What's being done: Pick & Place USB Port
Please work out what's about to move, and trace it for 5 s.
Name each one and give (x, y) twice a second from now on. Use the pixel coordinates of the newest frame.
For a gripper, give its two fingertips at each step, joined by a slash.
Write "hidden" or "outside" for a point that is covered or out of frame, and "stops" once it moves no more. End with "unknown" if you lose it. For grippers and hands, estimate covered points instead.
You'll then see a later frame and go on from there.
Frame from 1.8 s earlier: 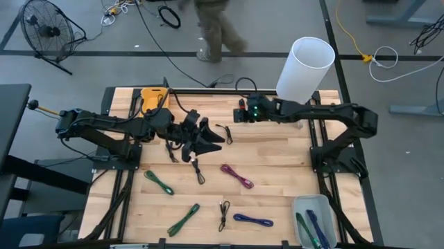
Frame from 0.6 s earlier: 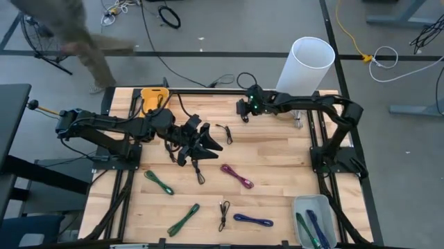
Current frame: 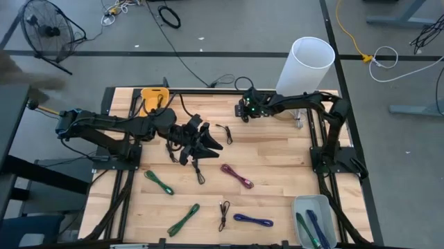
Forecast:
black cable with red strap: (243, 111) (239, 109) (234, 108) (246, 102) (239, 112) (228, 117) (224, 119) (204, 117) (175, 112) (159, 107) (151, 103)
robot's left gripper: (223, 149)/(219, 156) (223, 149)/(219, 156) (223, 147)/(220, 154) (226, 124)/(223, 130) (225, 108)/(224, 114) (226, 111)/(225, 117) (226, 114)/(226, 115) (217, 113)/(217, 114) (174, 107)/(175, 107) (150, 99)/(151, 99) (152, 98)/(153, 98)
robot's right gripper: (241, 114)/(248, 115) (243, 117)/(244, 117) (235, 111)/(236, 111) (246, 110)/(247, 110) (242, 121)/(242, 120) (226, 127)/(226, 126) (225, 128)/(225, 126) (227, 128)/(227, 123) stops

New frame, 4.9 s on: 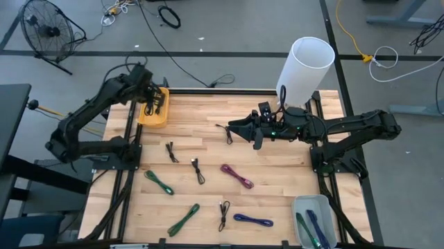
robot's left gripper: (151, 97)/(153, 97) (154, 100)/(155, 100) (154, 99)/(156, 100) (149, 98)/(160, 100) (159, 104)/(168, 107) (170, 117)/(174, 122) (156, 155)/(156, 164) (155, 171)/(150, 182) (164, 181)/(157, 191) (160, 179)/(153, 189) (159, 185)/(158, 187)

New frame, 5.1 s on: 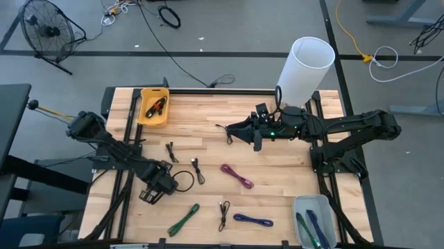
green bundled cable: hidden (164, 185) (180, 155) (196, 125) (219, 125) (232, 126) (242, 126) (265, 143) (303, 187) (315, 215) (311, 229)
robot's left gripper: (158, 187)/(158, 188) (168, 184)/(167, 185) (172, 115)/(173, 116) (200, 124)/(200, 125) (224, 125)/(224, 126) (239, 125)/(239, 126) (240, 124)/(238, 129) (229, 113)/(227, 118) (227, 106)/(226, 111) (227, 106)/(226, 112) (226, 111)/(225, 117)
robot's right gripper: (228, 131)/(228, 127) (228, 132)/(228, 128) (228, 132)/(228, 128) (228, 133)/(228, 129) (228, 134)/(228, 129) (228, 134)/(228, 131) (228, 134)/(228, 133) (262, 148)/(262, 147) (304, 200)/(304, 200) (328, 233)/(329, 232) (320, 242)/(321, 242)

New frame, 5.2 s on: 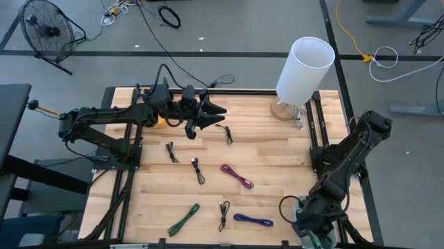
green bundled cable: (310, 230) (310, 221) (312, 220) stops
robot's right gripper: (321, 240)/(322, 240) (316, 235)/(317, 235) (316, 228)/(319, 227) (312, 226)/(319, 224) (305, 222)/(310, 221) (286, 212)/(289, 213) (260, 176)/(260, 175) (244, 151)/(246, 150) (229, 137)/(231, 137) (223, 134)/(228, 133) (228, 134)/(233, 132)

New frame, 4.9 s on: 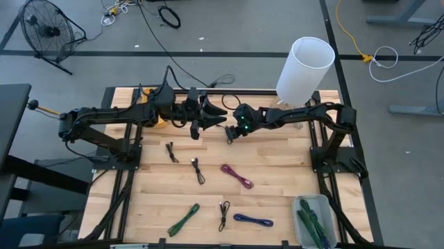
small black USB cable: (226, 133) (226, 133) (228, 127) (230, 121) (234, 114) (241, 108) (232, 116) (221, 122) (202, 119) (182, 115) (151, 111)
robot's left gripper: (227, 113)/(227, 118) (227, 114)/(226, 120) (227, 115)/(226, 121) (227, 115)/(226, 121) (227, 114)/(226, 120) (227, 112)/(226, 118) (227, 112)/(226, 118) (226, 116)/(226, 116) (224, 109)/(224, 109) (185, 104)/(185, 104) (149, 103)/(149, 103)
robot's right gripper: (228, 135)/(233, 133) (228, 139)/(233, 138) (229, 143)/(230, 142) (226, 144)/(226, 144) (240, 115)/(240, 115) (239, 116)/(239, 116) (225, 129)/(225, 129) (225, 129)/(225, 129) (225, 134)/(225, 132) stops

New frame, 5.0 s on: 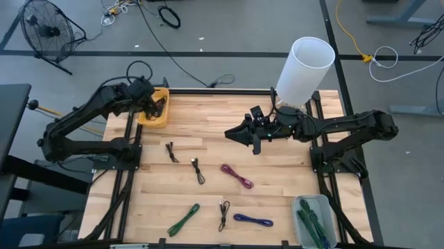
robot's left gripper: (149, 103)/(149, 103) (152, 99)/(152, 99) (154, 100)/(154, 100) (152, 98)/(155, 100) (157, 103)/(163, 106) (158, 124)/(165, 126) (160, 140)/(168, 141) (165, 156)/(172, 156) (165, 155)/(173, 155) (166, 154)/(173, 154) (174, 156)/(175, 156)

